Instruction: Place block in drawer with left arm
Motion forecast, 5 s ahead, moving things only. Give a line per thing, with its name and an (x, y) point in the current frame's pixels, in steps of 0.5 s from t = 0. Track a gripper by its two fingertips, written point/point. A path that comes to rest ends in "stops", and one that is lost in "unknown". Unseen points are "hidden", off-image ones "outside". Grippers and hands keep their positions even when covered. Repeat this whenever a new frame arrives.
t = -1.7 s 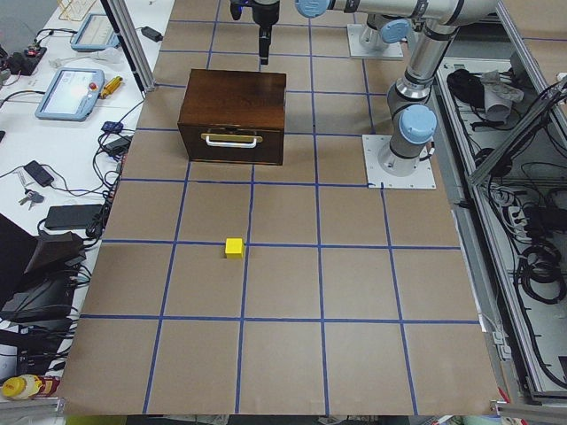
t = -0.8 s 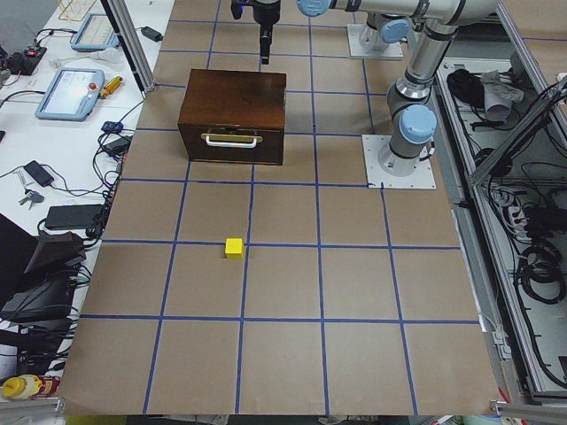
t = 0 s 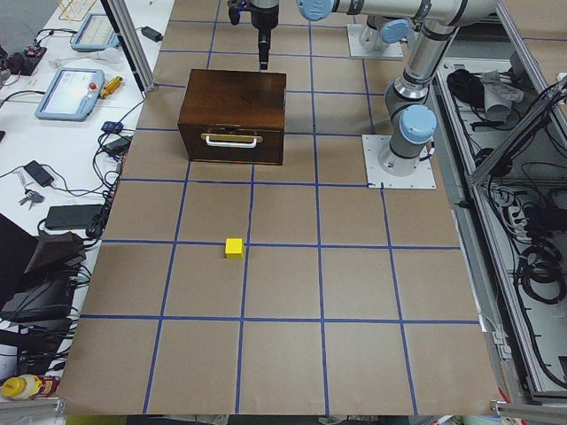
robot's left gripper: (264, 69)/(266, 51) (267, 97)/(264, 76) (279, 137)/(272, 114) (272, 169)/(267, 143) (244, 180)/(242, 153) (227, 176)/(229, 150) (223, 162)/(225, 137) (224, 164)/(227, 139) (226, 167)/(228, 142) (225, 170)/(227, 145) (227, 183)/(230, 158)

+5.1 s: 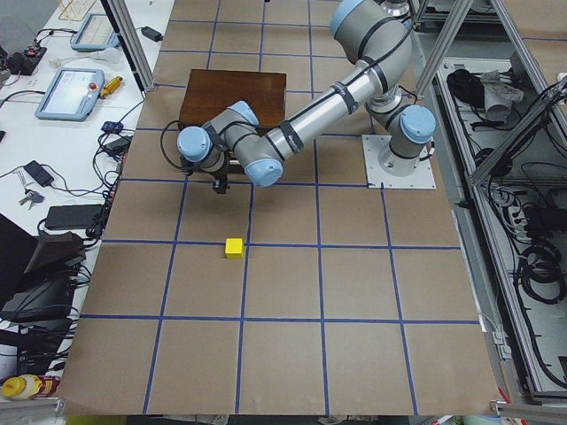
robot's left gripper: (228, 187)/(231, 162) (231, 199)/(233, 173) (232, 203)/(234, 177) (235, 195)/(238, 168) (249, 172)/(252, 145) (266, 151)/(268, 125) (266, 118)/(267, 95) (263, 89)/(264, 70) (259, 76)/(261, 58) stops

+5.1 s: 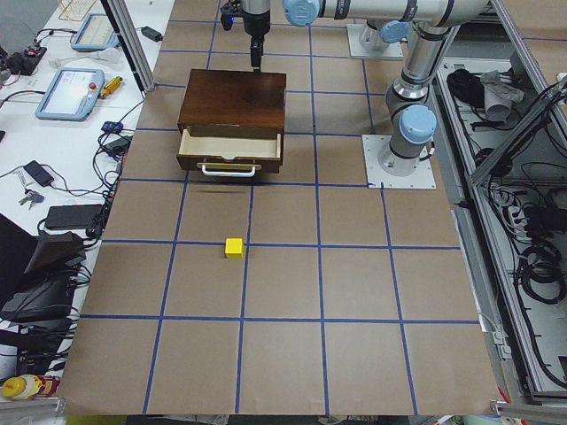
robot's left gripper: (258, 75)/(260, 57) (255, 93)/(260, 74) (259, 136)/(268, 113) (249, 176)/(265, 153) (231, 212)/(256, 195) (218, 233)/(248, 224) (218, 241)/(246, 239) (222, 242)/(249, 242) (224, 244)/(250, 245) (223, 246)/(249, 247) (228, 248)/(243, 248)

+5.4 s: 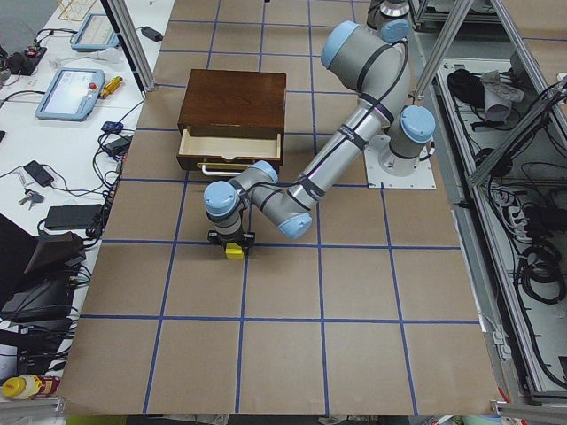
yellow block: (235, 248) (233, 247) (233, 241) (232, 234) (227, 181) (221, 151) (218, 142) (219, 151) stops
robot's left gripper: (228, 248)/(243, 248) (227, 246)/(242, 247) (226, 246)/(242, 247) (225, 234)/(241, 235) (221, 183)/(238, 184) (213, 137)/(230, 138) (213, 146)/(228, 146) (213, 153)/(229, 153) (212, 135)/(239, 135) (236, 108)/(264, 103) (254, 96)/(276, 82)

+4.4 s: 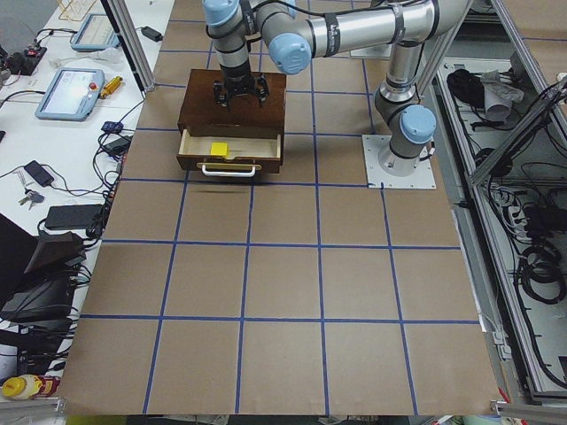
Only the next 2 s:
robot's left gripper: (232, 111)/(261, 106) (253, 99)/(277, 85) (257, 80)/(268, 63) (260, 66)/(264, 48) (261, 62)/(264, 45)

